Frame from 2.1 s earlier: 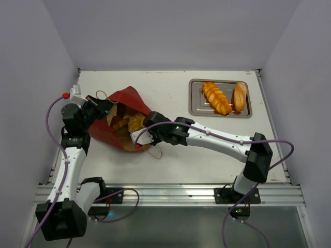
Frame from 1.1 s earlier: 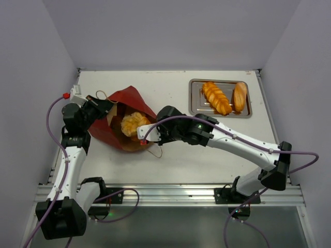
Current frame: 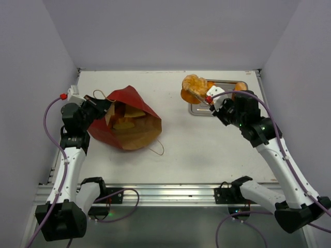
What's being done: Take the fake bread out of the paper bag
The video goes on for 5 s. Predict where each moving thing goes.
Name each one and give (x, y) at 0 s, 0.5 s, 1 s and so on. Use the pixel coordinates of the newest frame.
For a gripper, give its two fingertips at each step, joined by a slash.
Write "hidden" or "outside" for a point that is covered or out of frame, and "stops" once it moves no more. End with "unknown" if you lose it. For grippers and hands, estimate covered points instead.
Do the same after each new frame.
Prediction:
round crusty bun: (194, 89) (198, 92) (200, 98) (200, 101) stops
robot's right gripper: (215, 112)/(217, 110) (214, 111)/(216, 109) (216, 116)/(218, 114) (215, 120)/(217, 118) (213, 121)/(218, 116) (213, 118)/(218, 113) (209, 116)/(213, 111) (182, 151)/(181, 143) (157, 135)/(159, 127) (151, 131)/(153, 124) (151, 132)/(153, 125)

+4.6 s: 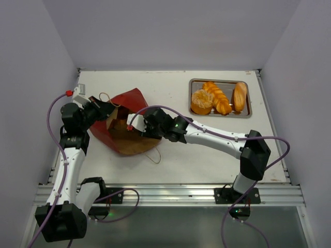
small bread slice: (124, 125) (123, 125) (126, 126) (138, 128) (159, 111) (199, 82) (228, 79) (224, 86) (222, 85) stops
robot's right gripper: (151, 132)/(153, 124) (151, 132)/(153, 124) (152, 131)/(152, 129) (169, 131)/(170, 129) (198, 127)/(199, 125) (235, 98)/(237, 97) (242, 99)/(244, 98) (239, 101)/(241, 101) (236, 106)/(240, 105) (235, 105)/(242, 104) (226, 108)/(231, 105)

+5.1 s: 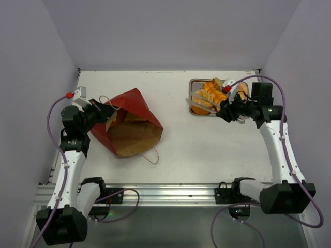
triangular sandwich: (134, 114) (134, 115) (134, 115) (134, 115) (134, 115) (134, 115) (135, 116) (136, 121) (138, 129) (143, 132) (148, 126)
robot's right gripper: (215, 114)/(219, 109) (169, 147)/(168, 141) (156, 127)/(157, 122) (154, 132)/(155, 125) (155, 134)/(156, 128) (157, 133)/(157, 127) (158, 131)/(158, 129) (162, 134)/(162, 132) (170, 138)/(170, 136) (181, 139)/(182, 136) (192, 138)/(193, 135)

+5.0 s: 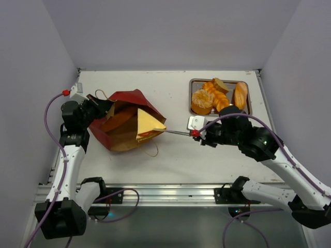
red paper bag: (127, 120) (128, 117) (127, 116) (127, 118) (127, 119) (126, 121) (126, 121) (126, 122) (126, 123) (129, 126) (137, 128)
triangular sandwich: (148, 126) (161, 102) (180, 91) (210, 84) (213, 86) (227, 86) (230, 96) stops
long orange ridged loaf: (118, 118) (120, 116) (119, 117) (118, 118) (118, 118) (118, 120) (118, 120) (119, 120) (119, 120) (123, 119) (131, 118)
robot's left gripper: (112, 102)/(112, 102) (112, 102)/(112, 102) (111, 103)/(111, 103) (112, 103)/(112, 103) (112, 104)/(112, 104) (112, 104)/(112, 104) (112, 104)/(112, 104) (112, 104)/(112, 104) (113, 104)/(113, 104) (118, 107)/(118, 107) (129, 109)/(129, 109)
robot's right gripper: (193, 137)/(193, 134) (206, 123)/(207, 121) (215, 116)/(216, 113) (231, 110)/(233, 108) (234, 110)/(236, 109) (243, 110)/(245, 109) (245, 119)/(247, 118) (242, 120)/(248, 118) (242, 116)/(248, 113) (214, 126)/(216, 120) (189, 149)/(188, 144)

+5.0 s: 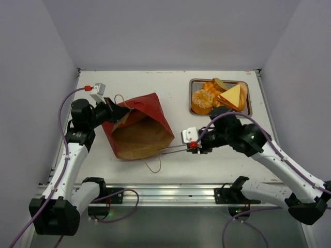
robot's right gripper: (187, 151)/(186, 145) (164, 141)/(164, 135) (154, 134)/(154, 128) (149, 133)/(148, 126) (148, 135)/(147, 127) (152, 134)/(151, 126) (152, 134)/(151, 125) (151, 132)/(151, 124) (152, 130)/(152, 128) (153, 130)/(153, 128) (153, 129)/(153, 124)

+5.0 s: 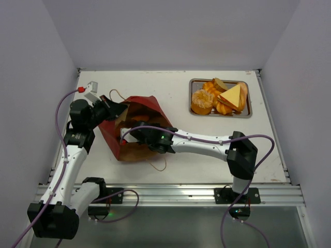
long orange ridged loaf: (132, 122) (132, 122) (132, 122) (132, 122) (132, 122) (132, 122) (132, 122) (132, 123) (132, 123) (132, 125) (132, 129)
robot's right gripper: (153, 129)/(153, 124) (155, 132)/(155, 126) (154, 133)/(154, 126) (152, 134)/(152, 127) (151, 135)/(150, 127) (147, 135)/(146, 127) (147, 136)/(146, 128) (148, 138)/(147, 130) (148, 132)/(148, 127) (150, 133)/(149, 128) (160, 139)/(160, 135)

